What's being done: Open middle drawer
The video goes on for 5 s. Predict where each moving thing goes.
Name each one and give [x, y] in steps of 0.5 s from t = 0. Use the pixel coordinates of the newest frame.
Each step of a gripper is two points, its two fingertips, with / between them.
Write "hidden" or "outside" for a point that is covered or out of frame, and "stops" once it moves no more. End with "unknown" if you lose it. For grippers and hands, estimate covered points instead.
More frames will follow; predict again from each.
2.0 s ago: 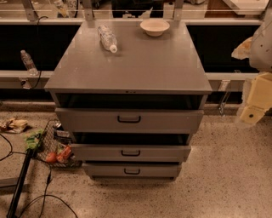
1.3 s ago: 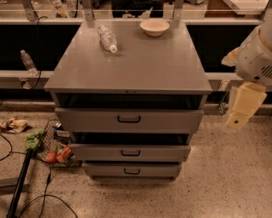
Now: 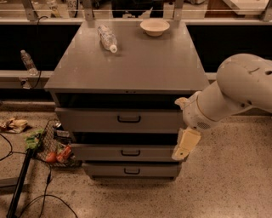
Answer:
robot gripper: [175, 102]/[176, 159] [167, 114]/[168, 166] [161, 129]/[163, 176] [155, 137]/[159, 181] [153, 143]/[157, 185] [157, 143]/[159, 184] [162, 140]/[163, 181] [162, 141]/[162, 179] [160, 142]/[159, 174] [159, 154]/[159, 171] [161, 176]/[162, 179]

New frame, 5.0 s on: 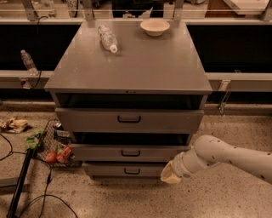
gray drawer with black handle: [130, 148] [130, 148] [130, 148] [130, 148] [130, 148] [130, 148] [130, 149] [130, 153] [130, 156] [130, 158] [129, 161]
robot gripper: [161, 176]/[162, 179] [160, 164]/[161, 190] [160, 148]/[161, 190] [161, 143]/[161, 184] [162, 140]/[162, 180] [163, 140]/[162, 176] [163, 144]/[160, 170] [162, 153]/[161, 165] [161, 158]/[161, 166] [161, 161]/[161, 169] [159, 169]/[159, 178]

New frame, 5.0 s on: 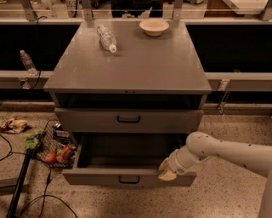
gray drawer with black handle: [129, 161] [129, 162] [129, 162] [129, 162] [129, 162] [129, 162] [129, 162] [129, 165] [129, 170] [129, 173] [129, 172]
robot gripper: [159, 169]/[159, 178] [157, 169]/[158, 195] [155, 169]/[158, 213] [154, 168]/[157, 210] [155, 163]/[157, 206] [154, 164]/[155, 204] [151, 169]/[152, 202] [151, 175]/[150, 199] [149, 186]/[150, 200] [153, 185]/[152, 194] [164, 161]/[161, 173]

